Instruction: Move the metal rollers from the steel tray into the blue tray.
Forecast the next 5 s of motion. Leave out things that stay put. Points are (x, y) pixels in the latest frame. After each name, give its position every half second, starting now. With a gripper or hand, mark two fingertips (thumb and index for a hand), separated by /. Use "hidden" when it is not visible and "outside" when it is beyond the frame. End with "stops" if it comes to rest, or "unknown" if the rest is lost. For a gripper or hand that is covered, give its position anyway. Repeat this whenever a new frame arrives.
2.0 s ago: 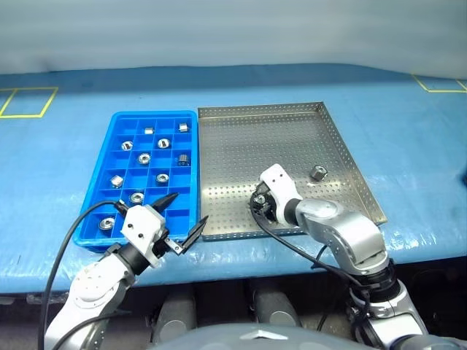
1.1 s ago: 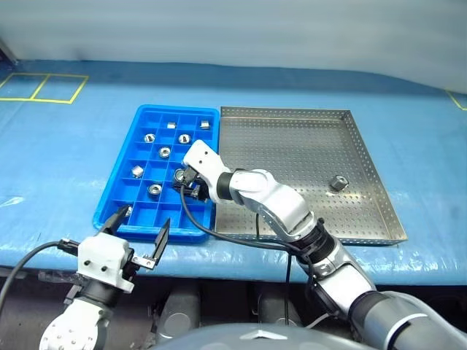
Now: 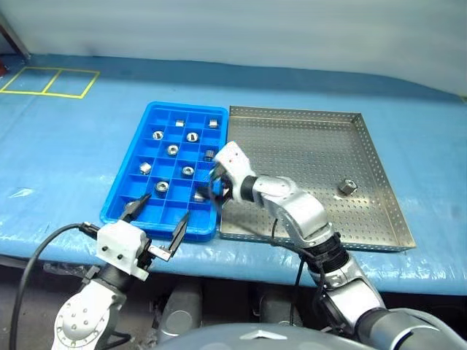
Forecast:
metal roller: (200, 196) (177, 203) hidden hidden hidden hidden (178, 203) hidden hidden (190, 199) (185, 200)
metal roller: (347, 187) (318, 172) (308, 169) (298, 168) (267, 154) (237, 141) (204, 141) (170, 190) (173, 212) (167, 220) (169, 211)
left gripper: (151, 193)/(189, 211) (179, 181)/(211, 203) (187, 182)/(217, 206) (193, 182)/(221, 207) (176, 183)/(208, 204) (159, 183)/(195, 201) (140, 188)/(181, 202) (124, 211)/(167, 220) (139, 216)/(180, 227) (156, 209)/(194, 225) (164, 209)/(198, 229)
right gripper: (212, 170)/(197, 189) (286, 144)/(261, 144) (302, 155)/(279, 157) (306, 163)/(288, 171) (275, 149)/(258, 158) (244, 136)/(228, 146) (211, 135)/(195, 148) (176, 181)/(162, 199) (183, 189)/(171, 211) (211, 175)/(190, 199) (225, 180)/(205, 201)
human hand: outside outside outside outside outside outside outside outside (276, 158)/(271, 155) (151, 185)/(145, 180) (170, 214)/(161, 206)

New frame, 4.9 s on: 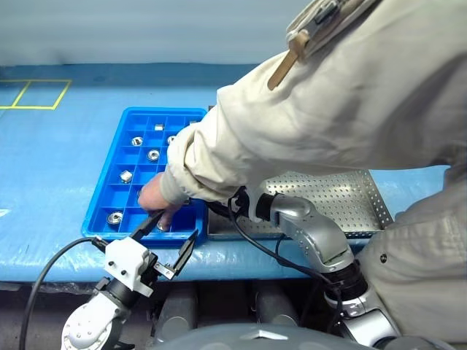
metal roller: (185, 200) (185, 200) (185, 200) (183, 200) (180, 201) (166, 207) hidden hidden hidden (147, 215) (175, 202)
metal roller: (163, 224) (192, 160) (271, 190) (271, 190) (265, 190) (251, 186) (231, 183) (222, 183) (215, 177) (183, 148) (137, 192)
left gripper: (164, 209)/(198, 229) (165, 207)/(198, 227) (163, 209)/(198, 227) (163, 197)/(196, 216) (161, 173)/(193, 188) (197, 143)/(223, 162) (229, 151)/(248, 175) (220, 171)/(237, 190) (210, 170)/(226, 181) (177, 141)/(198, 148) (125, 184)/(154, 189)
right gripper: (225, 180)/(205, 201) (225, 181)/(205, 201) (225, 180)/(205, 200) (238, 174)/(217, 191) (273, 160)/(246, 170) (282, 169)/(255, 182) (283, 183)/(255, 195) (285, 185)/(256, 196) (279, 178)/(251, 191) (260, 172)/(233, 190) (224, 171)/(203, 196)
human hand: (164, 227)/(155, 219) (193, 164)/(187, 153) (279, 183)/(277, 169) (414, 321)/(398, 295) outside outside outside outside outside outside outside

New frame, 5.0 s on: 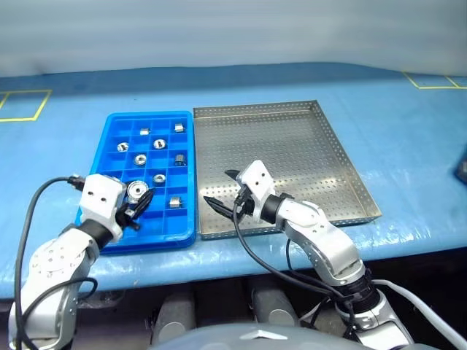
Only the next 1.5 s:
metal roller: (137, 192) (147, 209) (152, 216) (157, 220)
left gripper: (125, 184)/(154, 189) (136, 204)/(163, 208) (139, 201)/(165, 210) (136, 174)/(168, 190)
right gripper: (224, 171)/(203, 196) (217, 175)/(197, 201) (225, 174)/(205, 198) (237, 167)/(215, 189)

